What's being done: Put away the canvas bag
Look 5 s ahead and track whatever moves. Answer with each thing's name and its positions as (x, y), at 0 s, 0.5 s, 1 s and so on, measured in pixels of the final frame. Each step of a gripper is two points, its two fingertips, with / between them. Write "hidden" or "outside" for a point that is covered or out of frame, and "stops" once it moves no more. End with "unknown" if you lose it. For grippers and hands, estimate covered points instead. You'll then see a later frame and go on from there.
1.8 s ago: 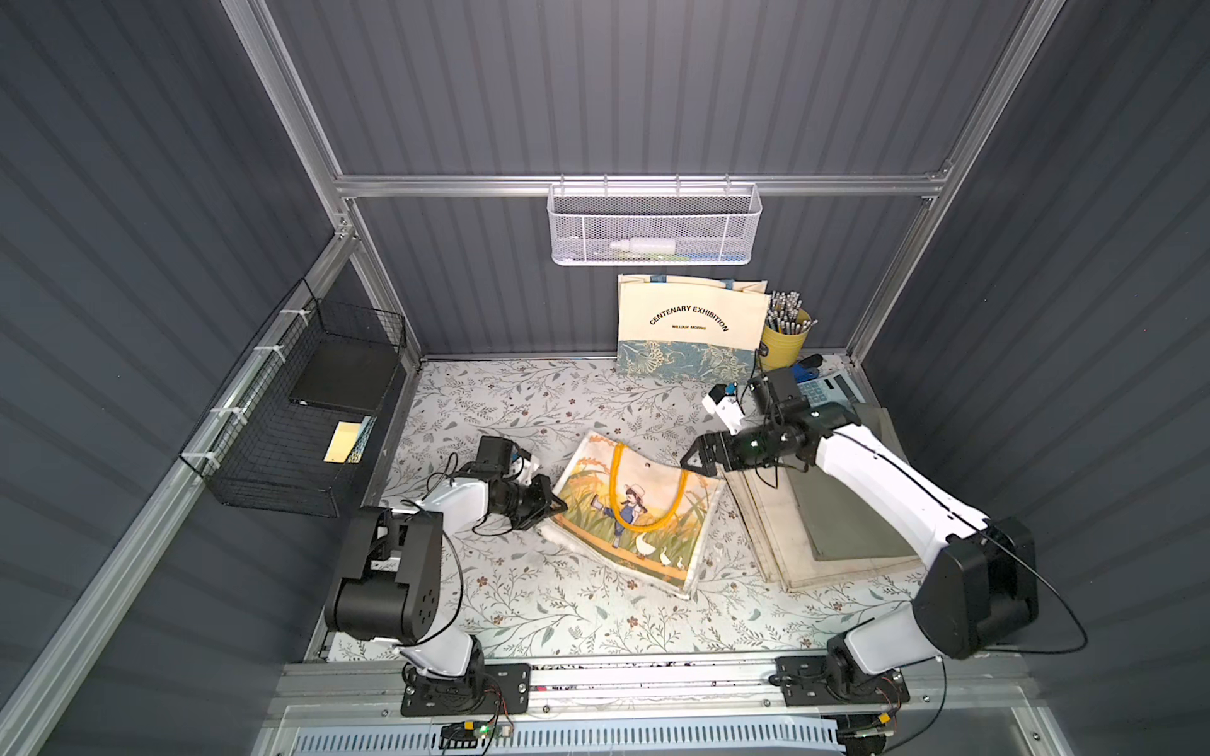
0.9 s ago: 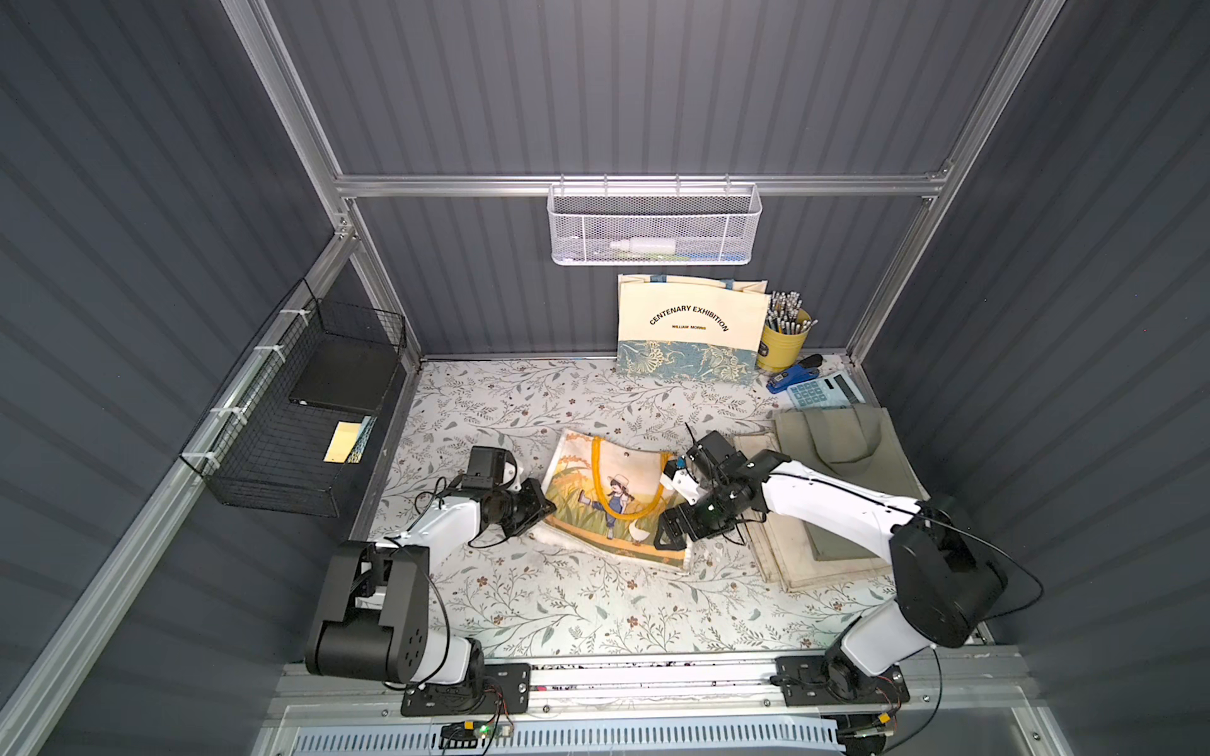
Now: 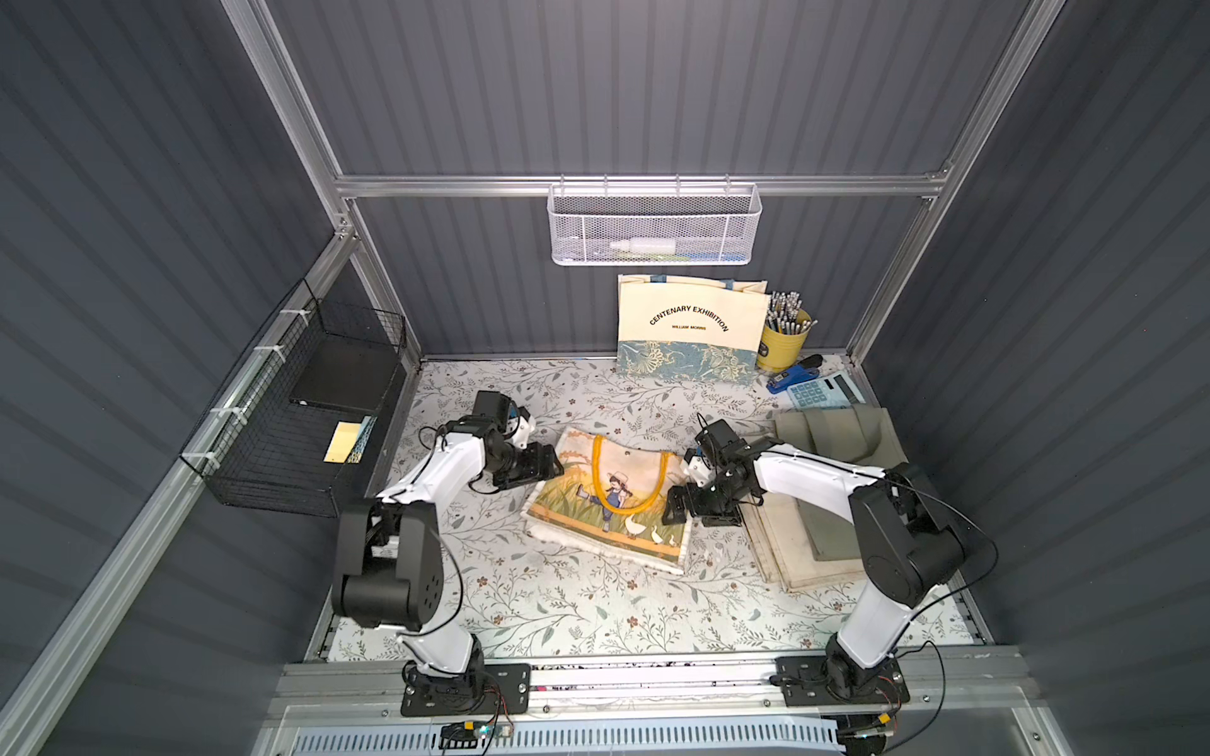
illustrated canvas bag with yellow handles: (611, 497) (616, 497) (626, 497) (728, 456) (816, 451) (843, 465) stops
cream and blue Centenary Exhibition canvas bag: (690, 329) (690, 329) (690, 329) (690, 329) (690, 329) (690, 329) (690, 329) (690, 329) (680, 330) (667, 346) (659, 379)
robot's left gripper: (530, 480)/(561, 472) (544, 507)/(557, 503) (559, 506)/(561, 505) (626, 435)/(626, 435) (756, 472)/(757, 472) (752, 466)/(776, 460) (661, 391)/(686, 387) (641, 398)/(666, 396) (622, 393)/(646, 390) (549, 370)/(579, 370) (553, 358)/(577, 371)
robot's right gripper: (665, 522)/(703, 524) (659, 510)/(693, 514) (676, 507)/(679, 507) (754, 443)/(757, 443) (888, 455)/(895, 456) (872, 384)/(926, 392) (755, 333)/(792, 325) (744, 311)/(784, 299) (734, 315)/(754, 303) (712, 339)/(713, 338) (711, 397)/(712, 396)

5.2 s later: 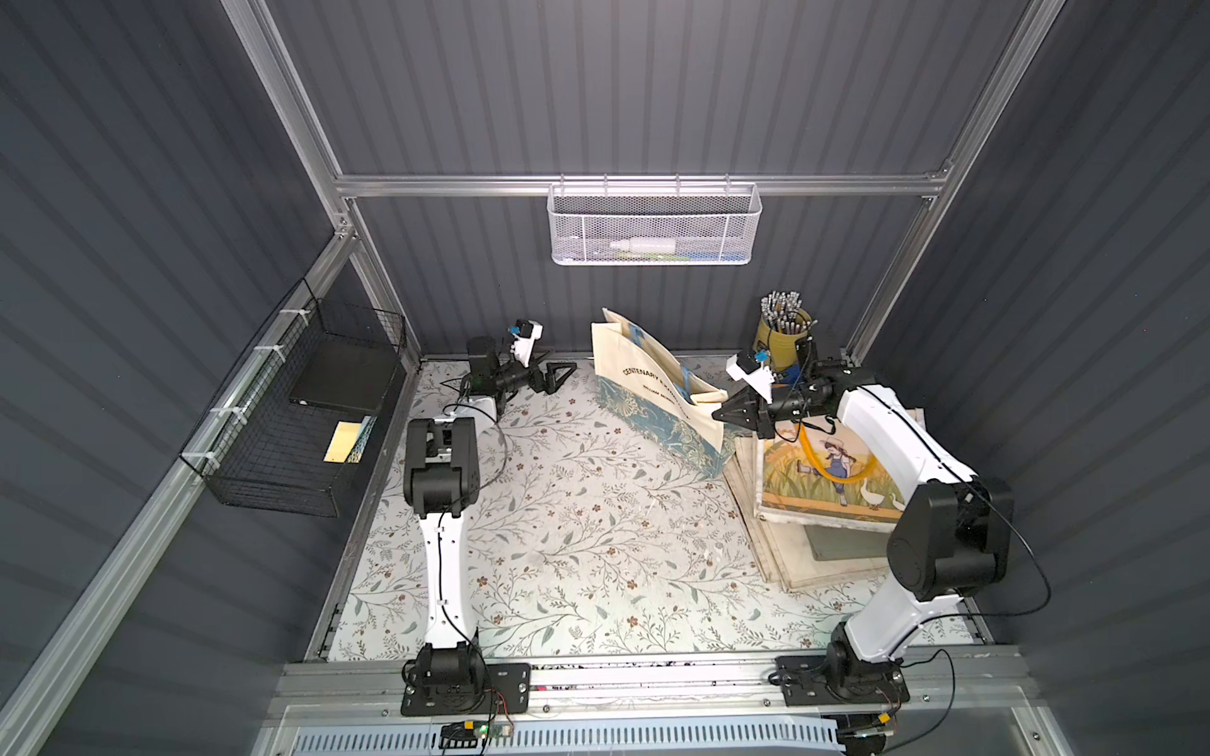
cream and blue Centenary Exhibition canvas bag: (658, 393) (654, 406) (660, 408) (656, 412) (653, 415) (653, 416) (654, 417) (652, 418) (648, 420) (647, 452) (645, 485)
robot's left gripper: (555, 348)/(576, 364) (584, 358)/(604, 380) (573, 359)/(592, 380) (568, 356)/(587, 381) (560, 380)/(577, 407) (587, 382)/(603, 416) (571, 376)/(596, 404) (586, 357)/(597, 393) (594, 390)/(594, 391) (594, 435)/(594, 435) (583, 472)/(584, 470)
robot's right gripper: (713, 415)/(713, 414) (706, 423)/(714, 407) (683, 337)/(708, 308) (650, 384)/(671, 359) (657, 376)/(658, 375) (657, 379)/(657, 378) (658, 390)/(658, 388) (661, 399)/(661, 397) (658, 396)/(658, 394) (657, 388)/(662, 385) (701, 355)/(718, 354)

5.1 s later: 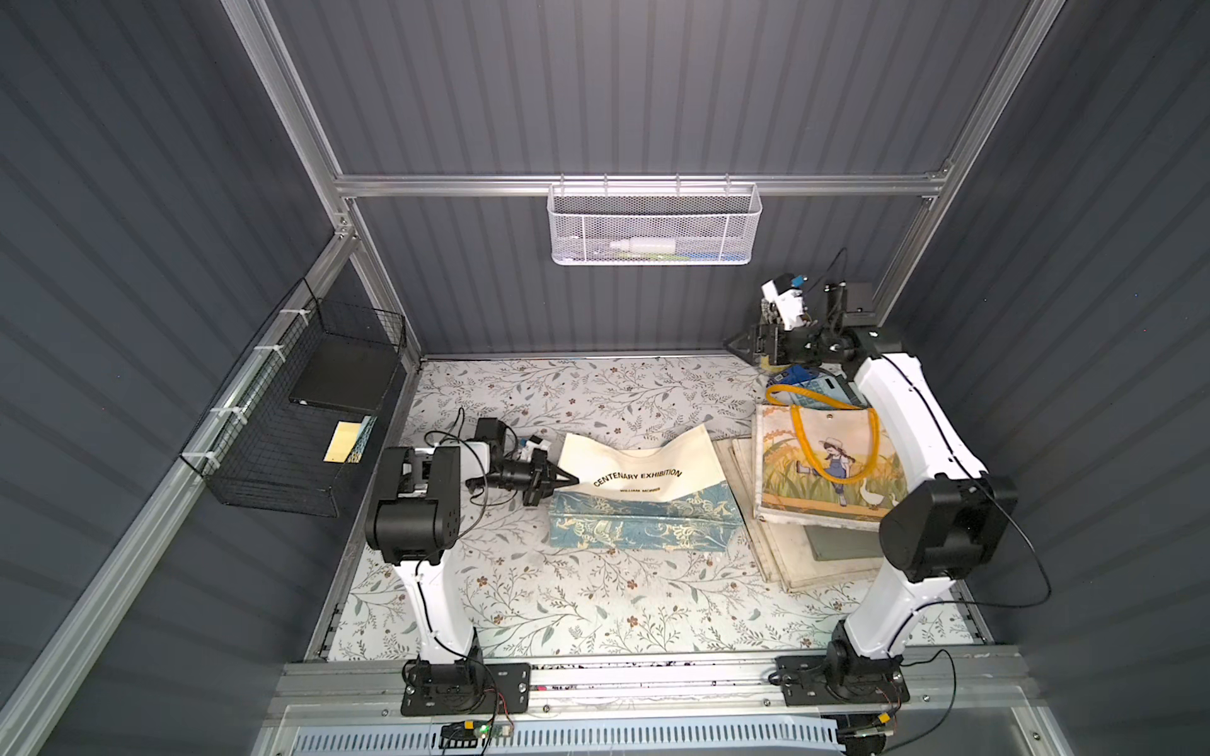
cream and blue Centenary Exhibition canvas bag: (645, 491) (618, 480) (611, 480) (606, 483) (605, 489) (600, 490) (614, 496) (614, 497) (614, 499) (613, 497) (675, 421)
robot's left gripper: (577, 483)/(578, 481) (555, 472)/(556, 470) (551, 469)/(552, 468) (551, 474)/(551, 472) (551, 485)/(552, 484) (554, 487)/(555, 486) (555, 487)/(556, 485) (556, 490)/(557, 489) (555, 490)/(556, 489) (556, 487)/(556, 486) (592, 406)/(593, 405)
robot's right gripper: (722, 346)/(748, 345) (703, 487)/(734, 466) (686, 515)/(709, 476) (680, 499)/(680, 499) (661, 523)/(672, 496) (618, 494)/(634, 462) (663, 459)/(681, 450) (676, 523)/(689, 523) (685, 501)/(709, 505) (679, 504)/(680, 504) (734, 419)/(735, 419)

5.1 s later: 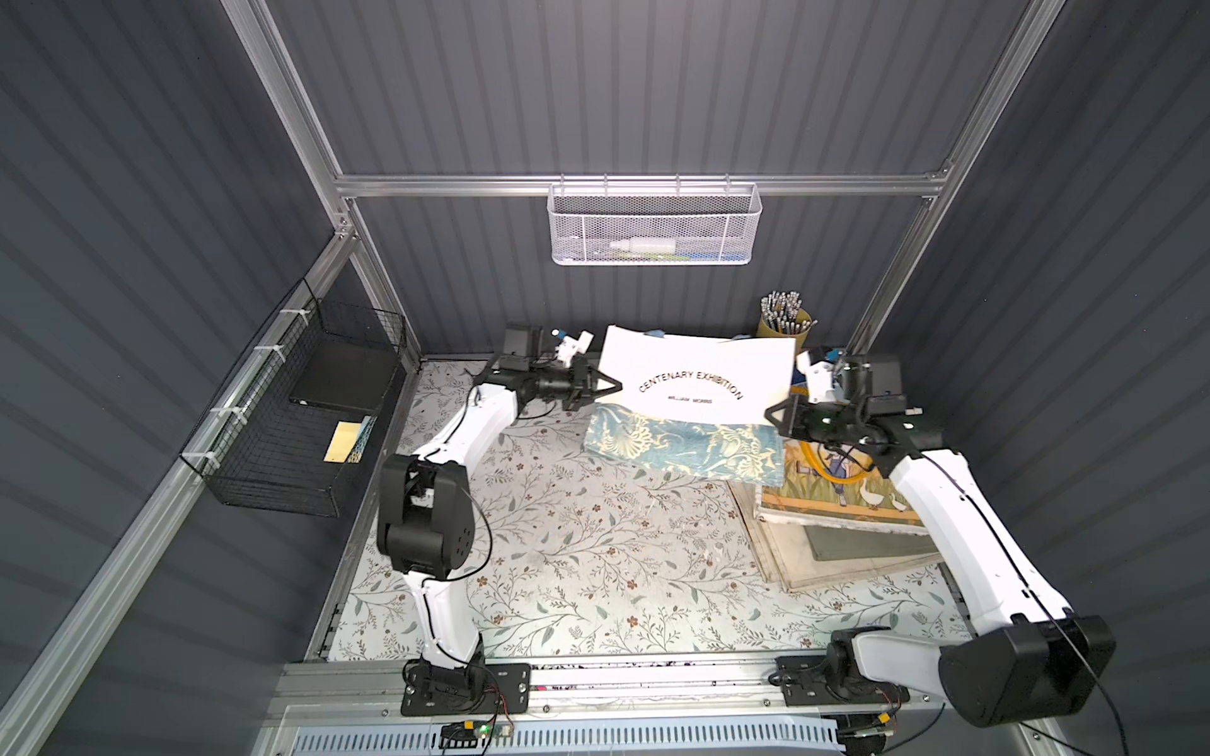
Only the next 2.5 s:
cream and blue Centenary Exhibition canvas bag: (690, 403) (830, 427) (838, 453) (844, 470) stops
robot's left gripper: (620, 388)/(620, 387) (751, 412)/(752, 411) (770, 456)/(777, 448) (734, 435)/(769, 437) (551, 451)/(596, 461) (472, 488)/(516, 484)
robot's right gripper: (768, 414)/(770, 414) (906, 429)/(908, 430) (911, 479)/(923, 486) (936, 417)/(994, 441) (788, 482)/(832, 486) (769, 457)/(812, 453)

